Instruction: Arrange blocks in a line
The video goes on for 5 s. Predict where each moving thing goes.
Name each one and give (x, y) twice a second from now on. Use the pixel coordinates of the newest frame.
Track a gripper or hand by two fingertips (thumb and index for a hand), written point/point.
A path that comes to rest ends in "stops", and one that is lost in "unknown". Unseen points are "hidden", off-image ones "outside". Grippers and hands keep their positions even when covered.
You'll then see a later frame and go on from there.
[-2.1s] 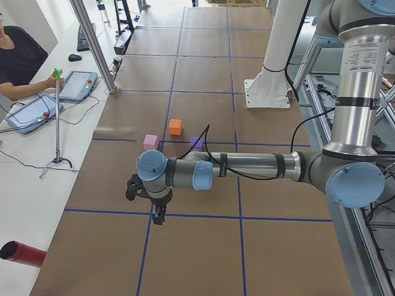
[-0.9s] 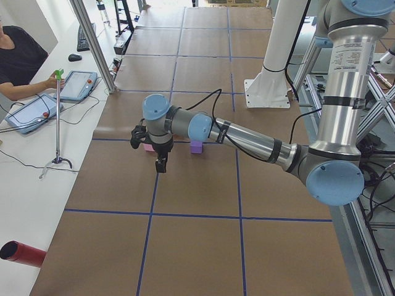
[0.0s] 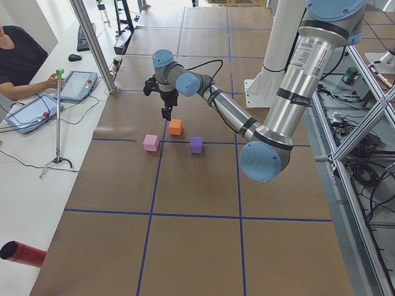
robot's left gripper: (169, 120)/(175, 107) (171, 123)/(178, 111) (175, 128)/(180, 116) (178, 128)/(182, 116) (178, 129)/(182, 117) (177, 129)/(181, 117) (176, 131)/(180, 119) (175, 133)/(179, 121) (174, 133)/(178, 121) (174, 131)/(177, 122) (170, 122)/(172, 115)

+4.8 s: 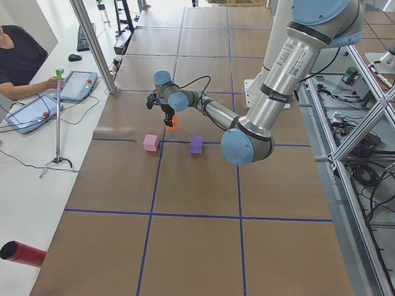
orange block: (172, 123) (168, 118) (165, 118) (165, 130) (163, 137) (164, 141) (166, 143) (168, 144) (171, 143) stops
person's hand: (60, 78)/(65, 81) (60, 78)/(65, 81) (60, 78)/(65, 81) (60, 78)/(65, 81) (60, 78)/(65, 81) (60, 78)/(65, 81) (60, 78)/(65, 81) (48, 69)/(53, 71) (23, 50)/(27, 50) (3, 35)/(6, 33) (2, 35)/(5, 33)
robot's left gripper: (171, 127)/(173, 120) (168, 116)/(171, 109) (163, 122)/(167, 115) (163, 134)/(167, 126) (162, 142)/(165, 134) (165, 144)/(167, 137) (166, 147)/(168, 139) (168, 148)/(170, 140) (170, 148)/(172, 139) stops

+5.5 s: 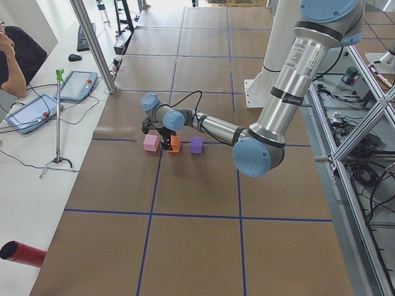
person's hand: (1, 35)/(3, 33) (2, 36)/(4, 34) (2, 37)/(4, 35) (2, 37)/(4, 35) (2, 37)/(4, 35) (2, 36)/(4, 34) (17, 42)/(19, 41) (41, 50)/(44, 53) (52, 69)/(58, 75) (55, 74)/(62, 80) (56, 76)/(63, 80)
robot's left gripper: (171, 150)/(175, 137) (171, 149)/(175, 136) (168, 141)/(171, 127) (155, 140)/(162, 126) (147, 186)/(160, 169) (168, 238)/(181, 217) (167, 238)/(178, 215) (162, 226)/(170, 203) (164, 228)/(172, 205) (166, 232)/(173, 209) (165, 232)/(173, 209)

